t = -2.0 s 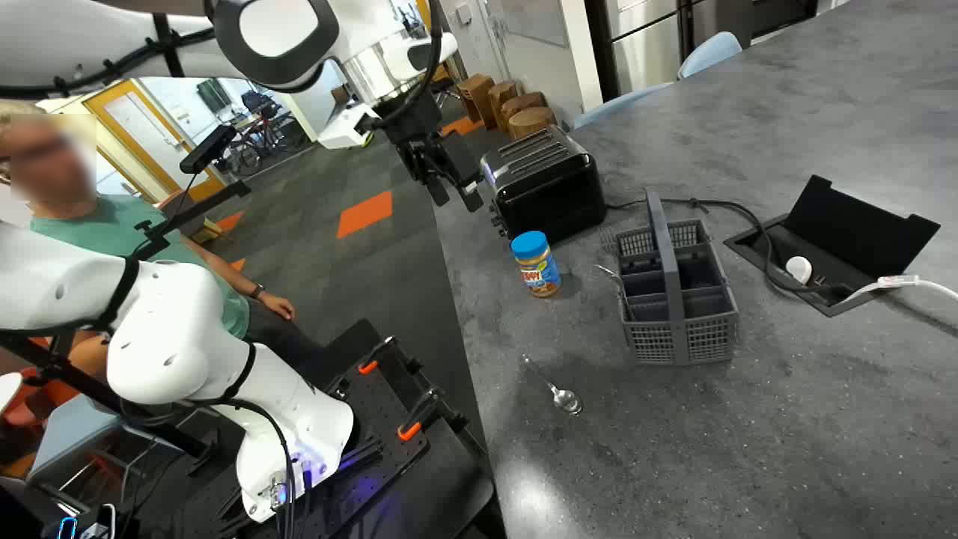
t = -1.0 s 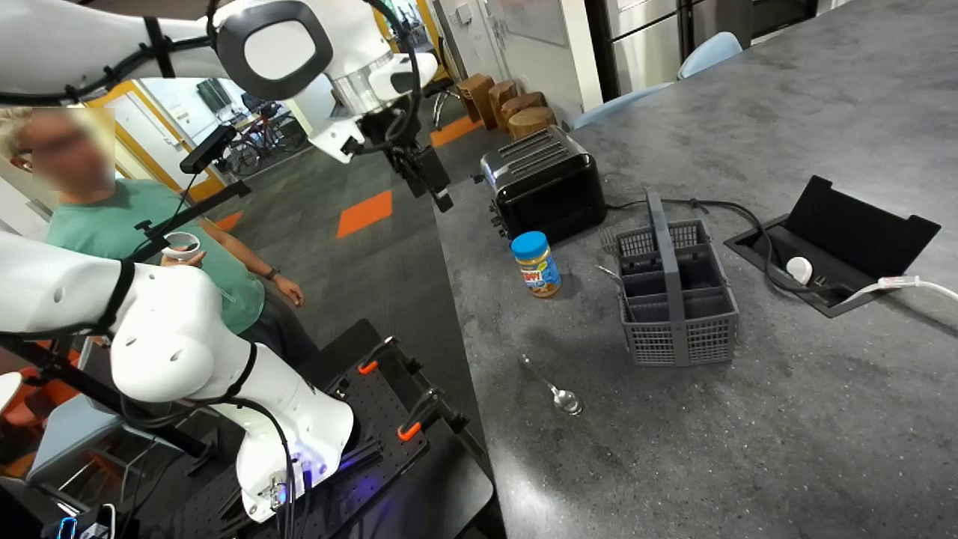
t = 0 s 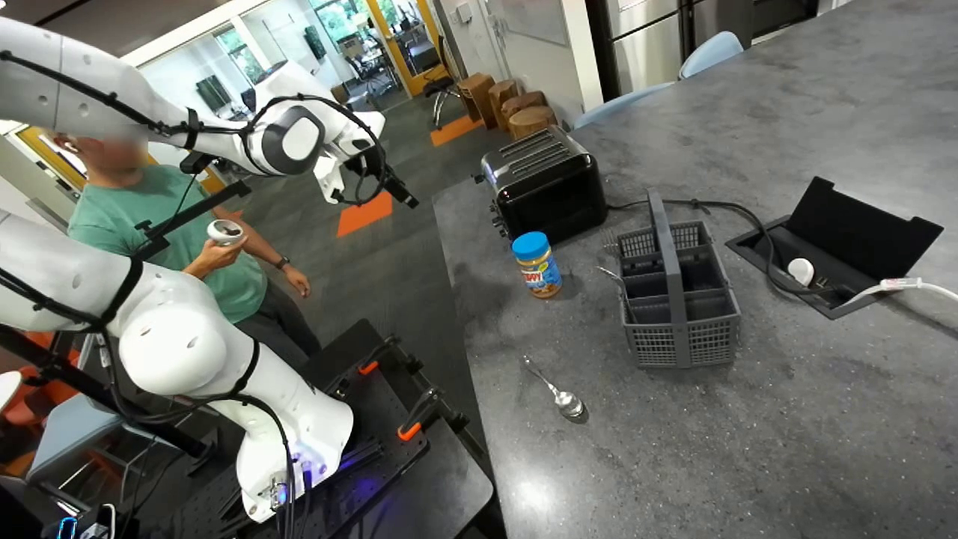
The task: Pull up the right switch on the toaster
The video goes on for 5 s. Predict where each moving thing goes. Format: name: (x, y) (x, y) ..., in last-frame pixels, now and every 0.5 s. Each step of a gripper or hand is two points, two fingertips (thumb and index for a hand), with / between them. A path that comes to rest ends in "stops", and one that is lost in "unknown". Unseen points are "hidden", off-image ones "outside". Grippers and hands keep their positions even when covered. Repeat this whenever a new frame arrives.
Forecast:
hand on the left: (210, 240)/(245, 238) (177, 252)/(214, 252) (204, 260)/(237, 255) (221, 265)/(252, 260) (238, 270)/(267, 265) (255, 275)/(282, 270) (242, 272)/(270, 268) (215, 257)/(244, 250) (211, 257)/(239, 249) (215, 265)/(245, 257) (218, 271)/(249, 262)
hand on the right: (307, 283)/(307, 296) (313, 284)/(315, 296) (322, 275)/(322, 289) stops
gripper: (416, 204)/(403, 187) (420, 204)/(407, 187) (419, 205)/(406, 190) (417, 209)/(409, 198) (427, 198)/(425, 196) (439, 202)/(439, 202) (460, 213)/(460, 213) (471, 217)/(471, 217) (471, 218)/(470, 218) (482, 219)/(482, 219) (488, 227)/(488, 227)

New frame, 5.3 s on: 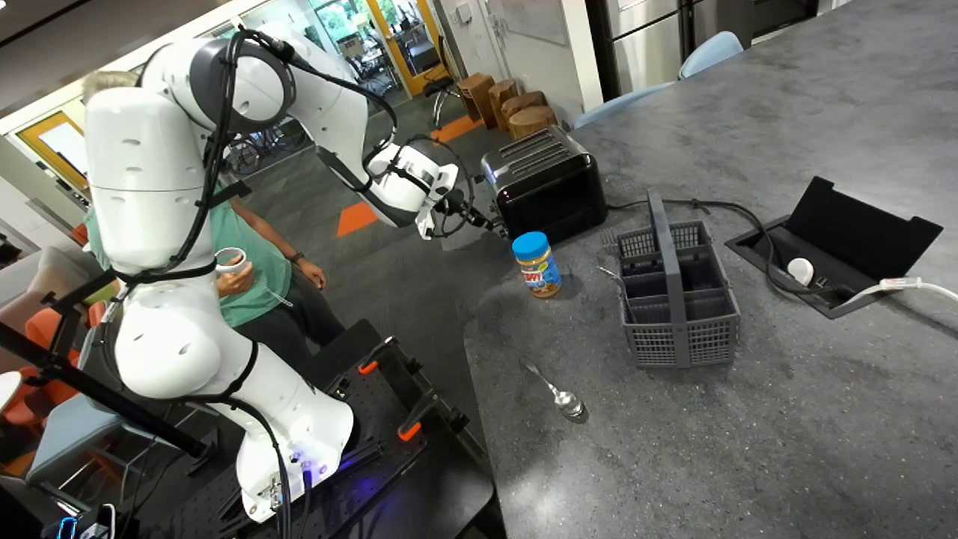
hand on the left: (220, 273)/(251, 264) (223, 274)/(253, 265) (225, 275)/(255, 266) (230, 278)/(261, 270) (232, 277)/(263, 270) (226, 276)/(259, 271) (224, 275)/(259, 271) (223, 275)/(257, 268) (212, 263)/(241, 255) (197, 245)/(220, 239) (168, 230)/(193, 223)

